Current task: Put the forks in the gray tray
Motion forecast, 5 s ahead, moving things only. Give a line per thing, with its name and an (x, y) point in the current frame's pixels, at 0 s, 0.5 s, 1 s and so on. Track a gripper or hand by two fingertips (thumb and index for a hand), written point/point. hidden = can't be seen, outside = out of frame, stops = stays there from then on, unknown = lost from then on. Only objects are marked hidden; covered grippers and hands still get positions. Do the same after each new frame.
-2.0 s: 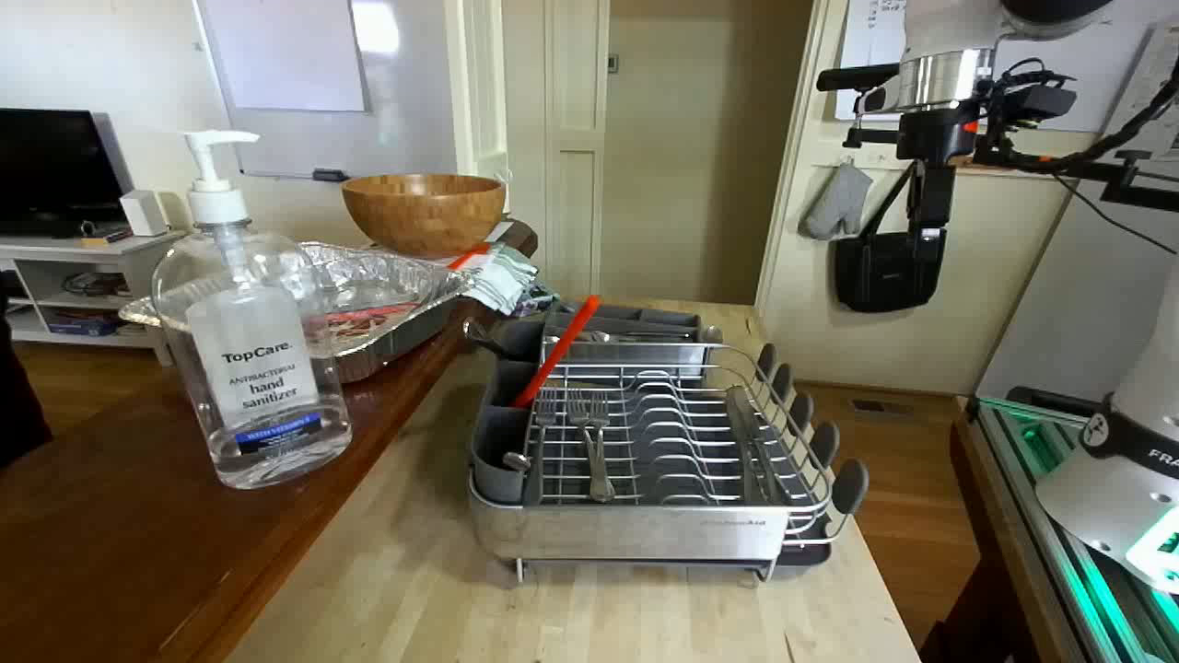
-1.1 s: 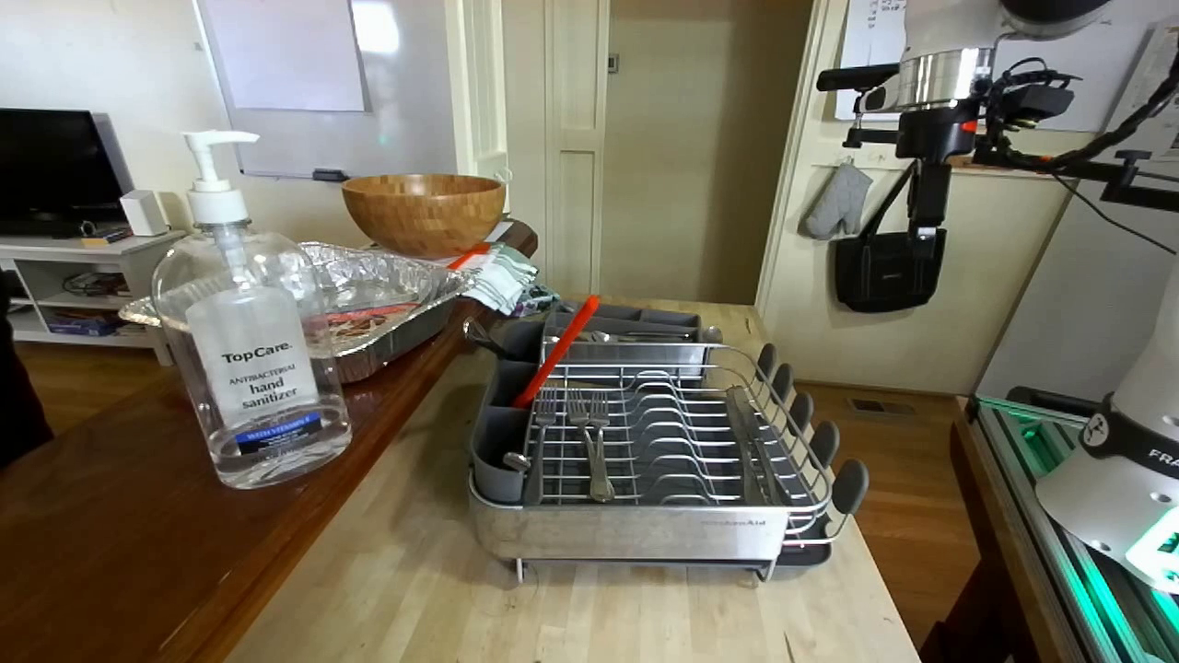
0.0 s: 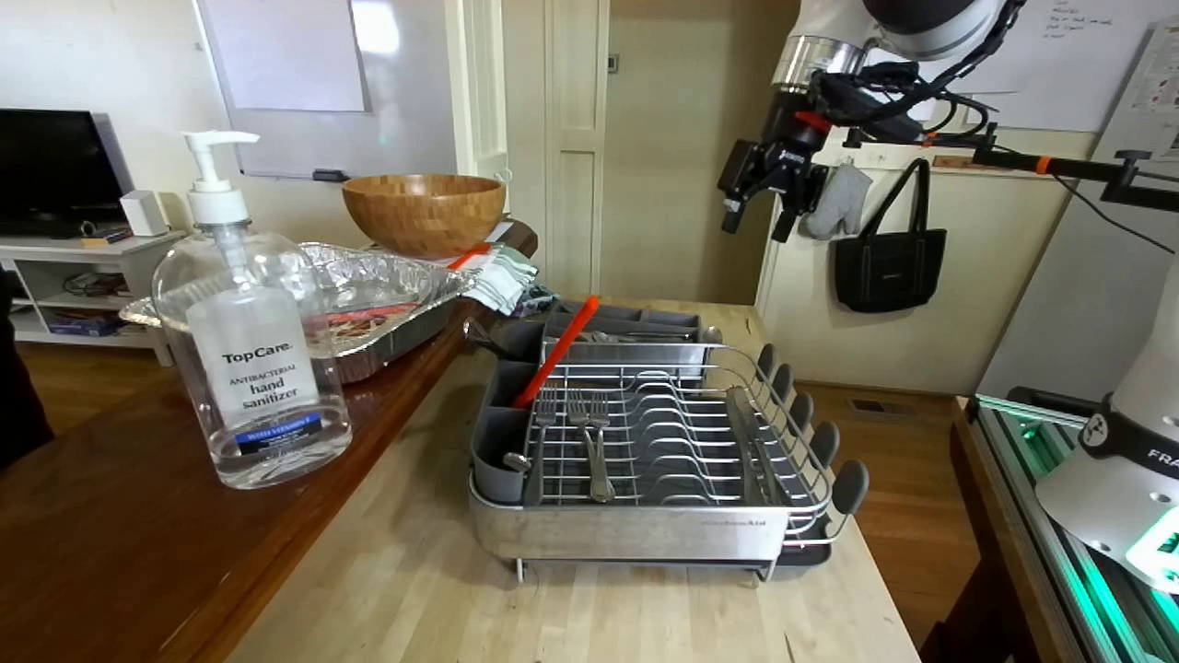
human hand: outside outside (1157, 221)/(1151, 249) outside outside outside (1142, 247)/(1131, 269) (1146, 255)/(1137, 275) (1151, 267)/(1144, 291) outside outside
gripper: (777, 241)/(731, 234) (768, 244)/(721, 237) (711, 274)/(661, 262) (641, 355)/(579, 349) (649, 393)/(580, 390) (659, 394)/(591, 395) (676, 414)/(612, 418) (656, 415)/(592, 415) (629, 415)/(575, 415) (594, 429)/(572, 429) (582, 428)/(581, 428)

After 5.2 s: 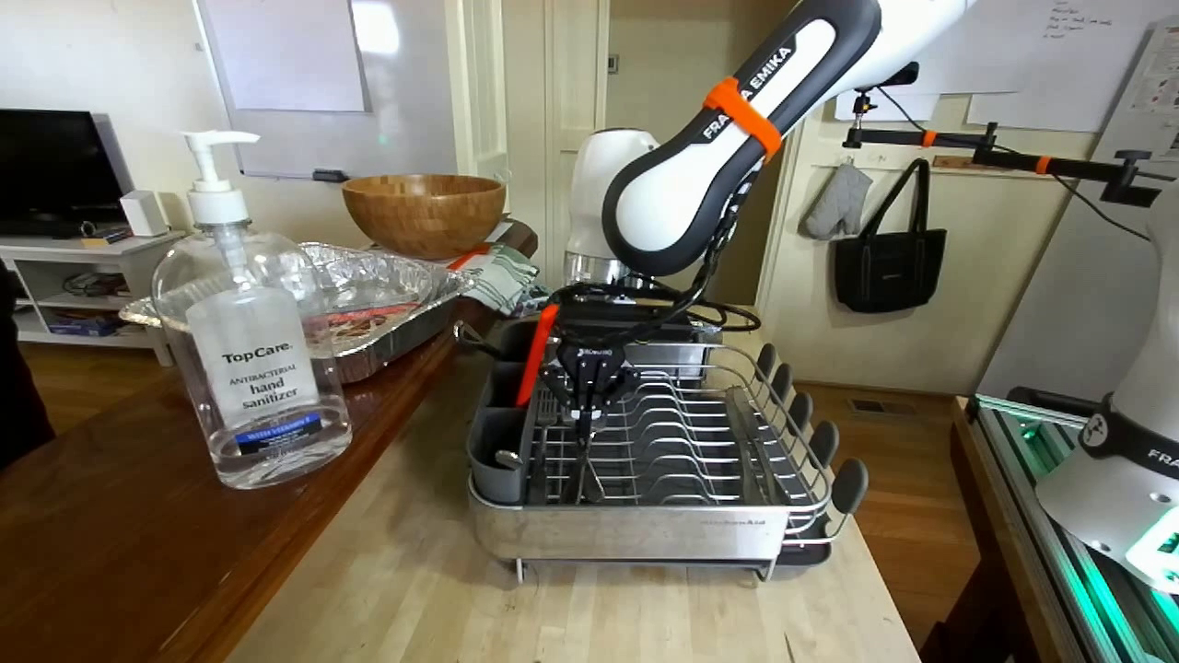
silver fork: (586, 448) (583, 448) (582, 448) (582, 448) (582, 448) (585, 448) (590, 447) (596, 436) (665, 380) (734, 324) (764, 289)
silver fork: (584, 446) (585, 446) (586, 446) (586, 446) (586, 446) (588, 446) (591, 445) (596, 435) (667, 379) (739, 323) (771, 285)
human hand: outside outside outside outside outside outside outside outside outside (1087, 136)/(1061, 149) (1141, 202)/(1126, 216)
gripper: (582, 434)/(582, 434) (582, 426)/(563, 427) (632, 439)/(574, 441) (652, 434)/(584, 433) (644, 435)/(577, 439) (621, 444)/(577, 448) (598, 443)/(588, 444) (593, 431)/(585, 431) (649, 389)/(642, 391) (734, 326)/(730, 328) (756, 284)/(754, 286)

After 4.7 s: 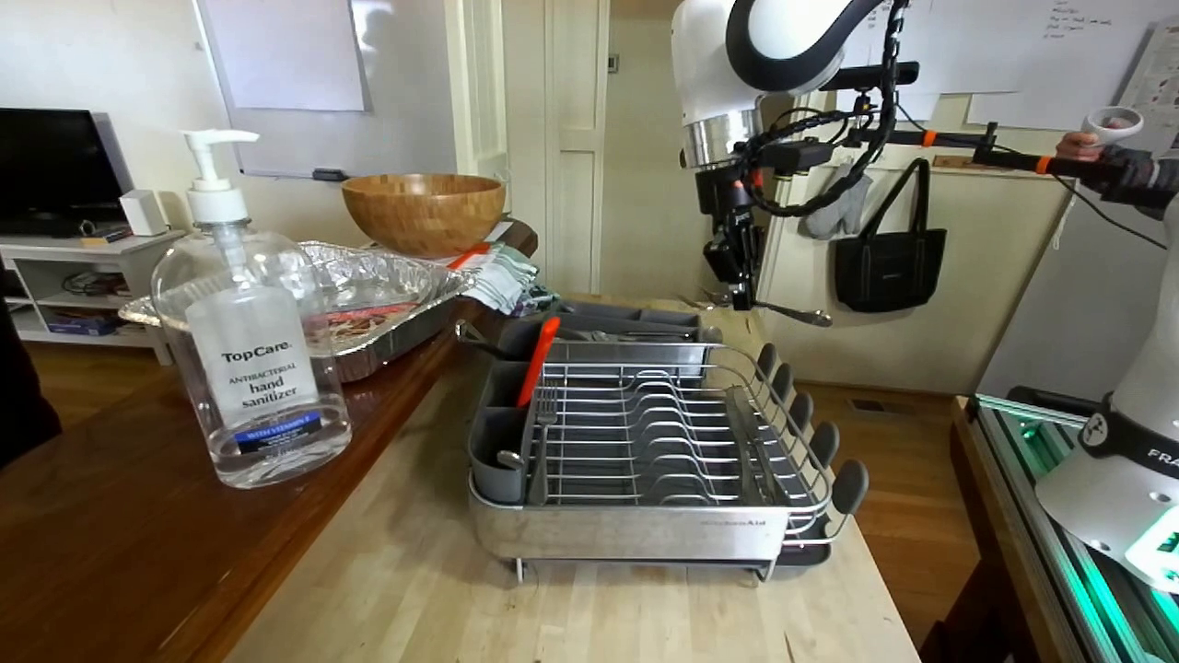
silver fork: (757, 306) (766, 281) (765, 270) (743, 249) (705, 255) (666, 261) (634, 298) (616, 329) (623, 339) stops
silver fork: (763, 304) (774, 277) (773, 266) (751, 245) (711, 251) (671, 257) (641, 294) (623, 325) (631, 336) stops
human hand: (1087, 136)/(1061, 149) (1161, 229)/(1149, 244) (1145, 244)/(1117, 260) (1140, 270)/(1113, 287) (1138, 239)/(1111, 252) (1135, 208)/(1109, 218) (1134, 221)/(1107, 232) (1128, 236)/(1100, 247) (1111, 246)/(1081, 257) (1114, 245)/(1082, 256) outside
gripper: (746, 308)/(743, 310) (757, 281)/(755, 283) (760, 269)/(759, 271) (737, 244)/(737, 247) (700, 255)/(699, 259) (667, 256)/(666, 260) (615, 288)/(615, 292) (612, 327)/(612, 331) (622, 347)/(622, 350) (633, 349)/(633, 354) (624, 331)/(626, 352)

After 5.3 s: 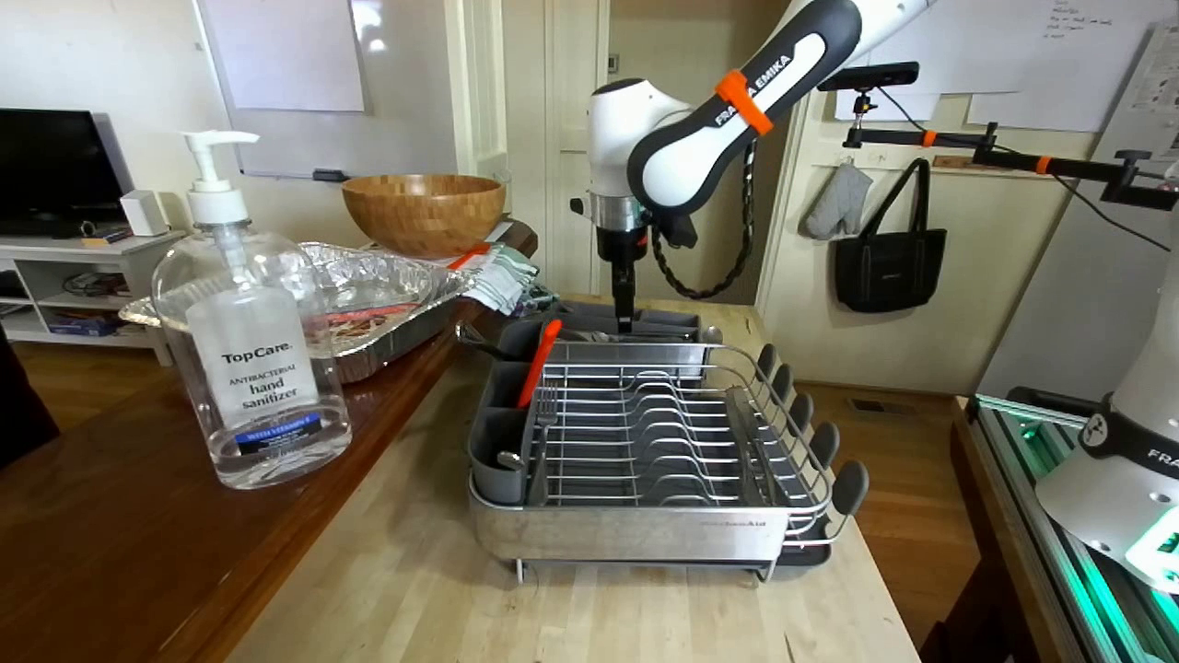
human hand: outside outside outside outside (1170, 151)/(1151, 162) outside outside (1124, 217)/(1096, 239) (1126, 217)/(1098, 238) stops
gripper: (623, 303)/(625, 331) (603, 266)/(608, 302) (562, 279)/(584, 324) (618, 270)/(642, 319) (618, 268)/(645, 318) (609, 329)/(660, 386) (626, 325)/(684, 372) (619, 326)/(678, 374) (629, 352)/(687, 391) (609, 383)/(666, 413) (570, 374)/(628, 404)

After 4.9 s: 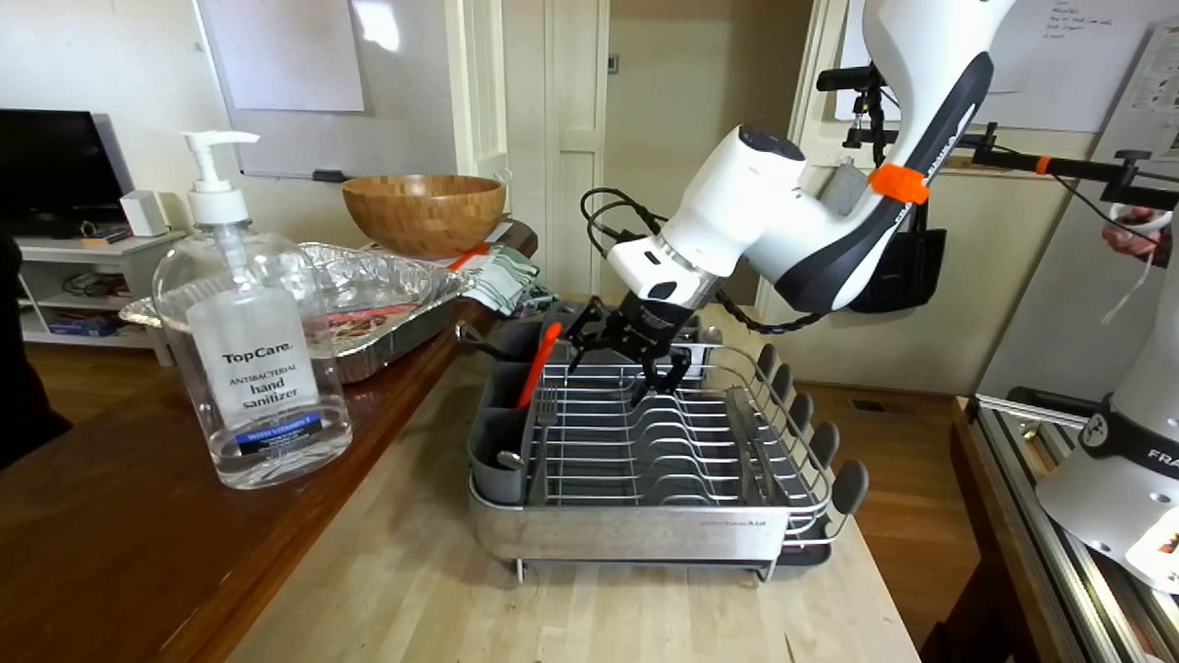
silver fork: (542, 442) (542, 442) (542, 442) (542, 442) (542, 442) (540, 441) (539, 441) (539, 440) (554, 430) (615, 410) (648, 380)
human hand: (1133, 214)/(1105, 234) (1141, 216)/(1112, 229) (1148, 217)/(1122, 238) (1157, 239)/(1138, 252) outside outside outside outside outside (1146, 133)/(1118, 147) (1145, 139)/(1116, 153)
gripper: (572, 371)/(629, 402) (566, 381)/(625, 411) (559, 398)/(607, 424) (554, 413)/(567, 421) (544, 427)/(565, 439) (541, 429)/(565, 444) (536, 424)/(559, 442) (542, 426)/(546, 429) (548, 418)/(550, 419) (608, 397)/(611, 398) (645, 345)/(647, 347)

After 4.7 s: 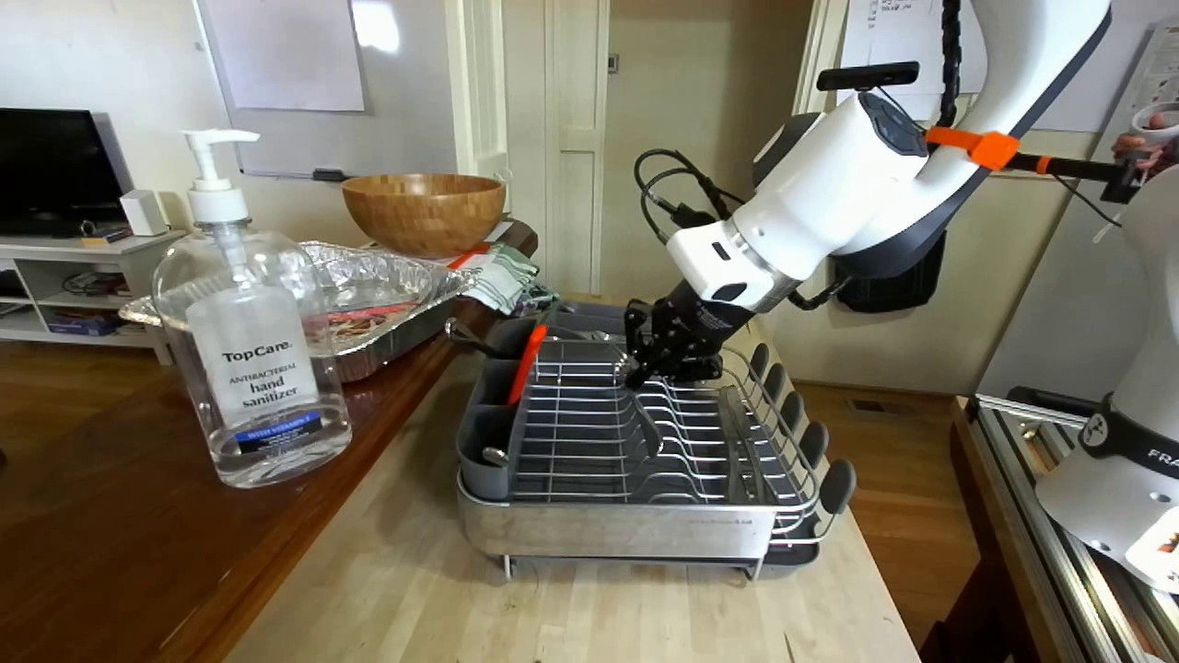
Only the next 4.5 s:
silver fork: (637, 403) (653, 369) (669, 334) (685, 302) (708, 309) (732, 315) (727, 308) (678, 283) (653, 272) (649, 285)
human hand: (1146, 133)/(1118, 147) (1144, 143)/(1115, 155) (1142, 153)/(1112, 164) (1139, 163)/(1108, 173) (1122, 180)/(1091, 193) (1105, 198)/(1075, 214) (1101, 217)/(1072, 234) (1118, 238)/(1090, 254) (1140, 239)/(1114, 256) (1140, 245)/(1112, 262)
gripper: (627, 384)/(629, 385) (649, 330)/(651, 331) (671, 326)/(673, 326) (670, 291)/(672, 292) (670, 295)/(672, 296) (699, 309)/(701, 309) (723, 294)/(724, 294) (668, 269)/(669, 269) (638, 268)/(639, 268) (634, 273)/(635, 273)

